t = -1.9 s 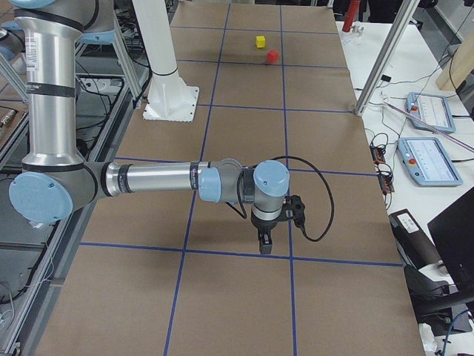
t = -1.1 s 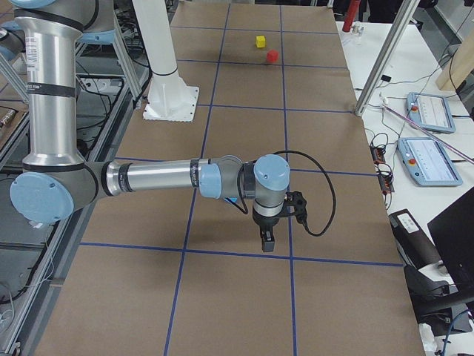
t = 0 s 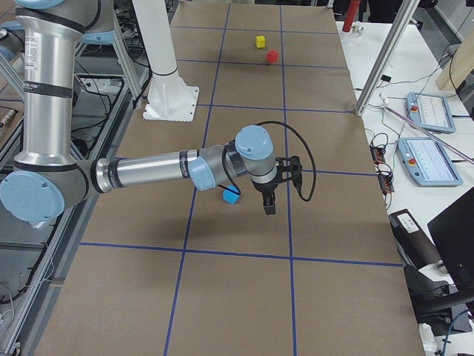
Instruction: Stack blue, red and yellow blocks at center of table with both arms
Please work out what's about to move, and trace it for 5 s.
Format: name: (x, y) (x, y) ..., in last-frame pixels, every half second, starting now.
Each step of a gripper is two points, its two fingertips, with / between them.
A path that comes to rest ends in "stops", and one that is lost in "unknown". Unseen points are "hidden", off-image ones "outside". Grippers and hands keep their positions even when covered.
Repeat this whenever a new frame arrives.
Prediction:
blue block: (231, 194) (231, 194) (231, 194) (231, 194) (231, 194) (232, 193) (237, 180) (250, 147) (261, 118) (263, 105) (263, 105)
robot's right gripper: (271, 185)/(273, 210) (256, 162)/(251, 182) (245, 169)/(236, 185) (245, 181)/(236, 197) (241, 187)/(232, 203) (238, 191)/(231, 203) (240, 183)/(237, 192) (253, 149)/(253, 157) (265, 112)/(266, 119) (266, 104)/(266, 110) (265, 104)/(266, 110)

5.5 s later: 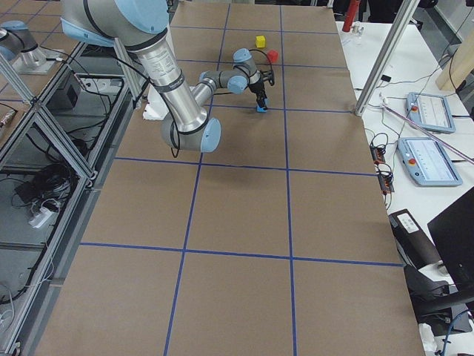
robot's left gripper: outside outside outside (279, 11)/(275, 15) (272, 37)/(268, 44) (272, 46)/(264, 53) (273, 52)/(265, 58) (273, 51)/(265, 57) (276, 50)/(268, 56) (276, 53)/(269, 58) (276, 54)/(270, 59)
robot's right gripper: (265, 100)/(266, 110) (286, 95)/(286, 107) (322, 107)/(325, 122) (324, 157)/(334, 178) (308, 188)/(320, 211) stops

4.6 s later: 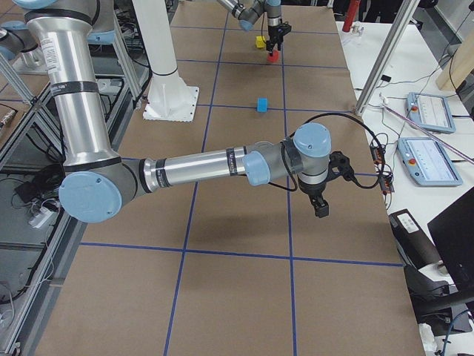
red block: (273, 56) (274, 56) (275, 55) (280, 54) (275, 69) (267, 88) (265, 93) (263, 95) stops
robot's left gripper: (276, 53)/(269, 58) (276, 55)/(270, 59) (279, 53)/(275, 56) (283, 49)/(282, 53) (274, 66)/(274, 71) (269, 86)/(270, 92) (269, 90)/(269, 96) (266, 92)/(267, 98) stops
robot's right gripper: (306, 191)/(319, 214) (306, 191)/(319, 214) (305, 195)/(317, 218) (300, 203)/(309, 228) (291, 214)/(297, 239) (288, 217)/(294, 242) stops

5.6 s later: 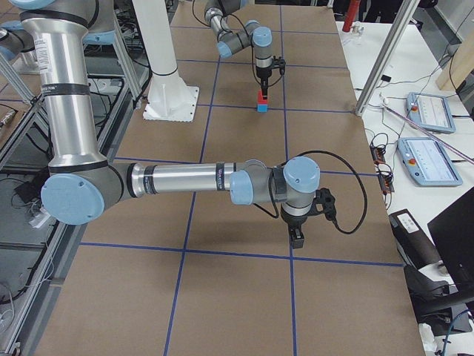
yellow block: hidden (260, 42) (260, 42) (260, 42) (260, 42) (260, 42) (260, 42) (260, 42) (260, 42) (262, 42) (270, 45)
robot's left gripper: (266, 92)/(266, 99) (268, 82)/(266, 92) (271, 45)/(266, 53) (269, 17)/(261, 23) (264, 19)/(258, 25) (260, 26)/(260, 32) (256, 35)/(257, 42) (255, 38)/(256, 45) (255, 43)/(255, 48) (257, 43)/(256, 47) (269, 41)/(268, 45)
robot's right gripper: (288, 217)/(294, 243) (288, 217)/(294, 243) (282, 222)/(287, 249) (279, 225)/(284, 252) (281, 224)/(286, 250) (281, 223)/(286, 249) stops

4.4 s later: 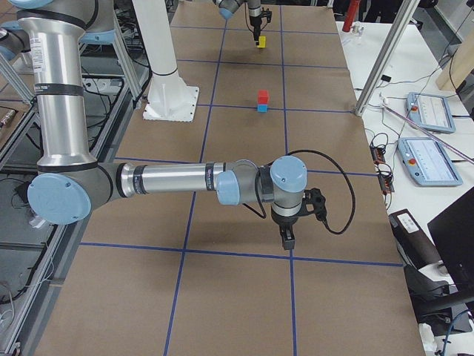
yellow block: (261, 42) (269, 45) (275, 50) (270, 67) (265, 84) (265, 87) stops
robot's left gripper: (256, 44)/(255, 48) (267, 41)/(266, 45) (270, 49)/(269, 54) (264, 72)/(263, 78) (262, 82)/(260, 88) (263, 86)/(262, 92) (263, 86)/(262, 93) (263, 86)/(262, 92) (262, 86)/(262, 93) (262, 85)/(261, 93) (266, 63)/(263, 72)

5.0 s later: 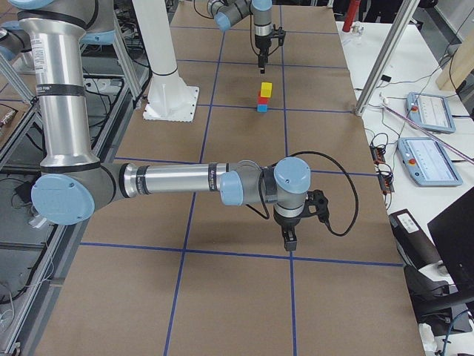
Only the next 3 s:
robot's left gripper: (265, 65)/(263, 74) (281, 24)/(276, 32) outside/(271, 2) outside outside stops
robot's right gripper: (283, 220)/(288, 246) (285, 221)/(290, 248) (284, 224)/(289, 252) (280, 234)/(284, 261) (268, 241)/(271, 269) (262, 244)/(263, 272) (262, 238)/(264, 266)

